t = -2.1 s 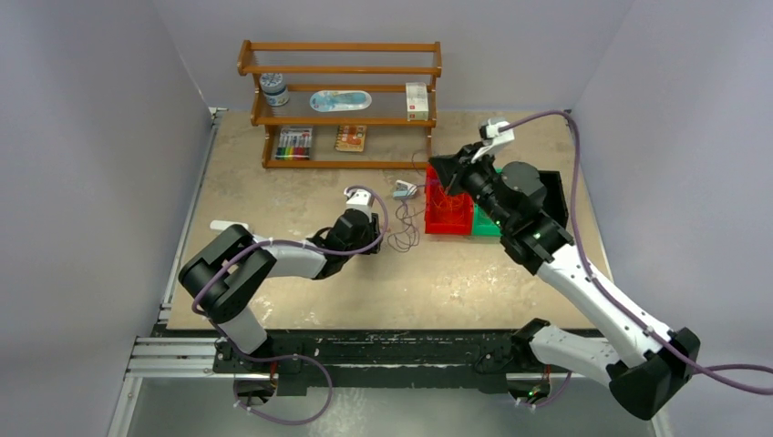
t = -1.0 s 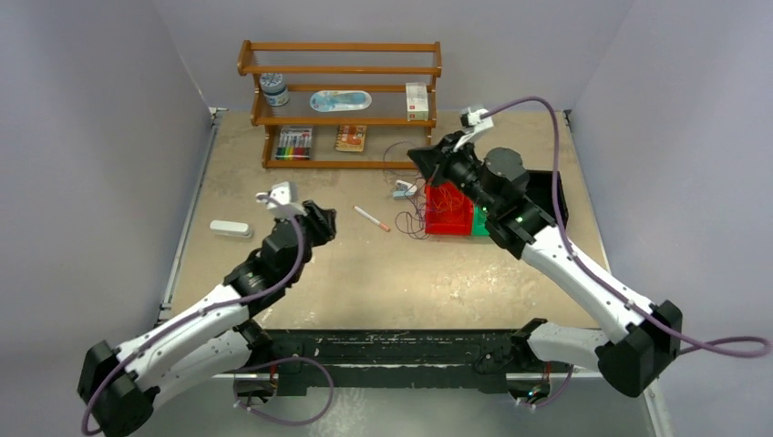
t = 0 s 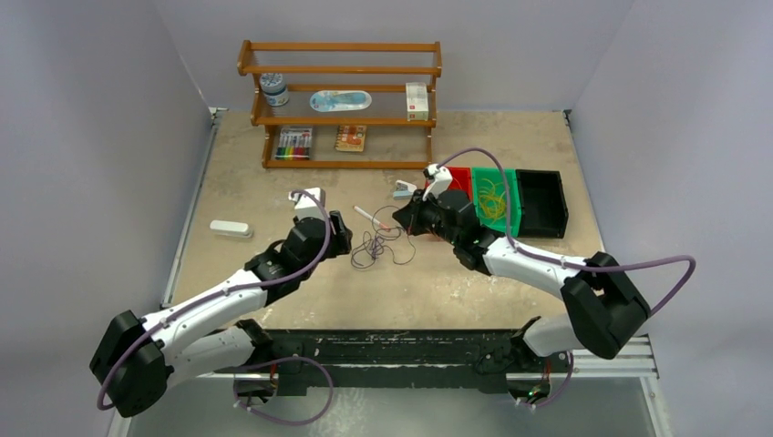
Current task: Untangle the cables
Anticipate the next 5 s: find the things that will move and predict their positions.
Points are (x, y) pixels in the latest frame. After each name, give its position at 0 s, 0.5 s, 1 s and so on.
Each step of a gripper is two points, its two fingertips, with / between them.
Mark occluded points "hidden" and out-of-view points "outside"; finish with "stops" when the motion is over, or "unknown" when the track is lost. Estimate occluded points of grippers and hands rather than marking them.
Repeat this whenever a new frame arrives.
thin purple cable: (382, 235) (383, 235) (386, 233) (388, 215) (385, 204) (366, 224) (332, 218) (349, 204) (359, 211) (355, 188) (357, 181)
thin dark purple cable: (372, 247) (373, 248) (374, 247) (368, 233) (365, 214) (360, 229) (336, 227) (358, 221) (363, 228) (364, 228) (380, 252)
robot's left gripper: (330, 234)/(350, 232) (355, 241)/(372, 242) (363, 239)/(364, 239) (335, 225)/(336, 225) (335, 206)/(336, 205) (299, 202)/(300, 201) (314, 188)/(316, 187) (334, 166)/(335, 166) (349, 166)/(351, 166) (351, 135)/(352, 135) (339, 92)/(340, 93)
robot's right gripper: (394, 214)/(394, 214) (395, 211)/(395, 211) (400, 204)/(400, 204) (433, 174)/(433, 174) (456, 174)/(456, 174) (419, 189)/(421, 187) (402, 213)/(416, 203) (363, 210)/(378, 187) (329, 196)/(345, 169) (329, 188)/(334, 180) (345, 226)/(347, 223)

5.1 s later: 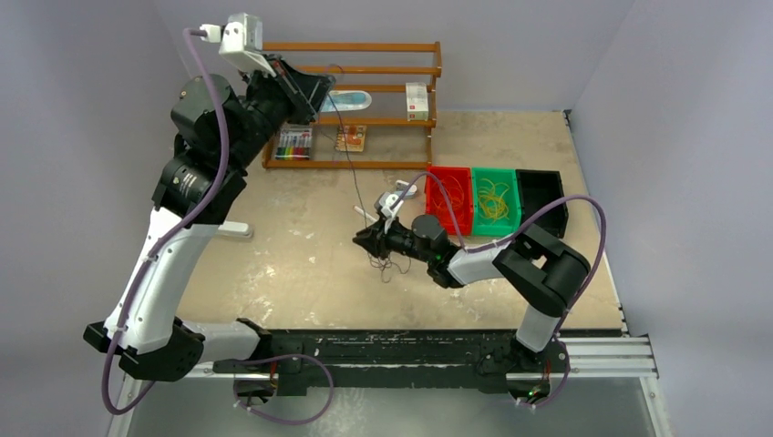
thin purple cable: (358, 181) (344, 153) (331, 125) (289, 32) (284, 41) (327, 115) (335, 115) (342, 116) (347, 120) (349, 128) (342, 116)
thin dark purple cable: (386, 261) (372, 250) (357, 238) (367, 253) (374, 259) (381, 276) stops
robot's left gripper: (330, 75)/(332, 75) (297, 11)/(299, 11) outside outside outside outside (310, 19)/(311, 18) (320, 35)/(321, 35) (324, 37)/(325, 36) stops
robot's right gripper: (352, 238)/(355, 234) (361, 249)/(364, 245) (364, 251)/(365, 250) (379, 268)/(379, 268) (383, 257)/(387, 253) (395, 221)/(412, 206) (400, 185)/(424, 160) (360, 173)/(383, 141) (350, 161)/(377, 129) (344, 154)/(372, 121) (346, 141)/(360, 124)

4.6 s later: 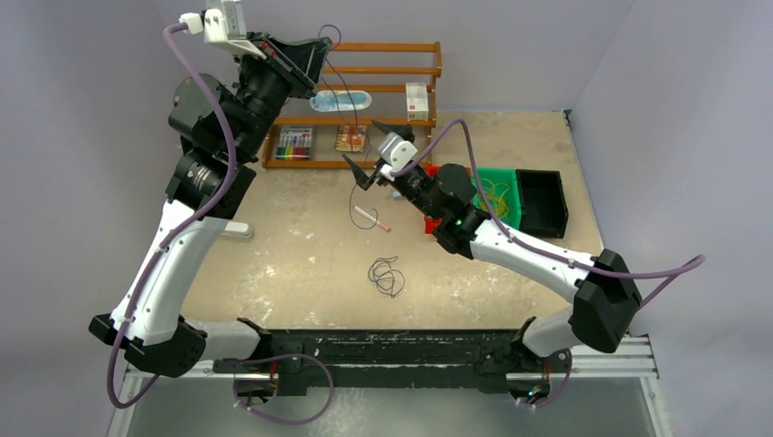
thin purple cable: (349, 130) (340, 111) (349, 125) (423, 120) (494, 120) (533, 142) (545, 164) (540, 186) (540, 195) stops
robot's left gripper: (326, 37)/(328, 37) (326, 37)/(328, 37) (330, 53)/(332, 53) (324, 90)/(349, 89) (330, 126)/(358, 125) (336, 139)/(363, 138) (338, 145)/(364, 144) (341, 148)/(367, 148) (341, 152)/(366, 152) (342, 155)/(366, 154) (341, 165)/(364, 165)
robot's right gripper: (342, 153)/(369, 122) (349, 136)/(356, 128) (365, 127)/(365, 127) (431, 105)/(431, 105) (508, 107)/(508, 107) (562, 118)/(562, 118) (569, 144)/(569, 144) (556, 169)/(556, 169) (544, 182)/(544, 182) (528, 185)/(528, 185) (527, 180)/(527, 180)

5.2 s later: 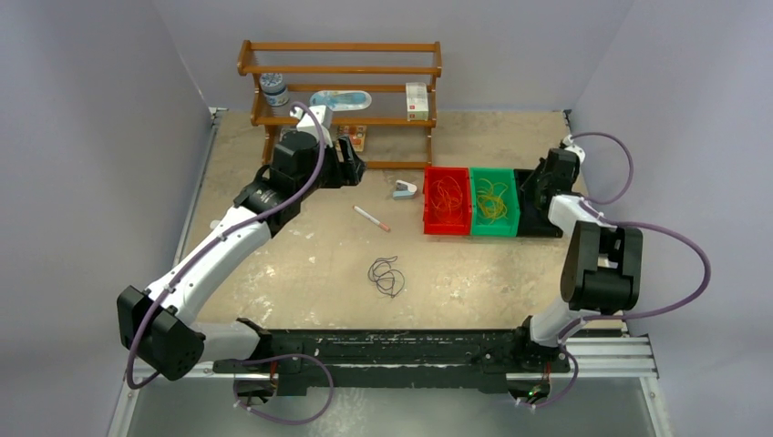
robot's left gripper: (341, 165)/(365, 165) (343, 168)/(366, 168) (343, 168)/(366, 168) (338, 169)/(363, 168) (327, 175)/(353, 172) (324, 178)/(350, 175) (334, 193)/(358, 192) (362, 242)/(384, 250) (365, 259)/(384, 269) (372, 256)/(385, 263) (379, 246)/(380, 247)
robot's right gripper: (529, 184)/(529, 184) (514, 188)/(514, 188) (520, 174)/(523, 176) (540, 161)/(555, 169) (554, 165)/(571, 176) (552, 175)/(567, 186) (509, 164)/(525, 169) (486, 166)/(503, 167) stops

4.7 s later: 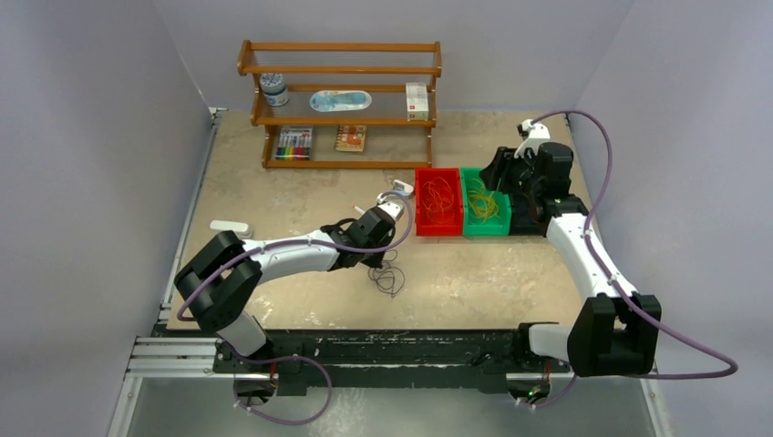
thin dark purple cable: (386, 275) (394, 251) (396, 224) (395, 206) (394, 190) (391, 172) (391, 166) (388, 172) (389, 180) stops
robot's left gripper: (377, 256)/(381, 257) (382, 225)/(384, 226) (380, 196)/(381, 196) (380, 181)/(381, 182) (381, 172)/(383, 173) (375, 142)/(377, 142) (364, 130)/(366, 130) (364, 141)/(366, 141) (372, 147)/(374, 148) (379, 151)/(381, 151) (383, 151)/(384, 152)
robot's right gripper: (481, 172)/(498, 171) (481, 168)/(501, 165) (439, 192)/(456, 175) (399, 223)/(412, 191) (386, 200)/(393, 188) (384, 210)/(387, 205) (388, 227)/(392, 222) (410, 210)/(422, 194) (409, 190)/(425, 173) (386, 189)/(399, 167) (376, 195)/(382, 181)

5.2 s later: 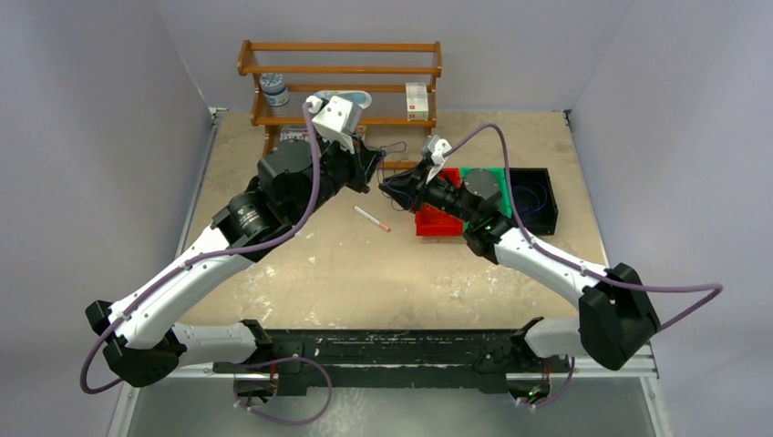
thin dark purple cable: (393, 175) (393, 191) (375, 185) (380, 186) (388, 186) (393, 182) (402, 172) (433, 159) (496, 146) (532, 171) (529, 186)
robot's left gripper: (383, 150)/(385, 151) (378, 135)/(379, 136) (370, 130)/(372, 130) (370, 132)/(371, 132) (372, 136)/(373, 137) (381, 140)/(382, 141) (381, 142)/(383, 143) (373, 142)/(384, 145) (361, 147)/(387, 155) (345, 166)/(370, 170) (345, 169)/(370, 173)
robot's right gripper: (379, 184)/(382, 180) (386, 209)/(388, 207) (392, 217)/(401, 210) (418, 195)/(442, 175) (407, 187)/(428, 155) (383, 194)/(396, 160) (383, 186)/(388, 175) (398, 170)/(398, 170) (479, 132)/(479, 132) (546, 135)/(546, 135) (539, 152)/(539, 152)

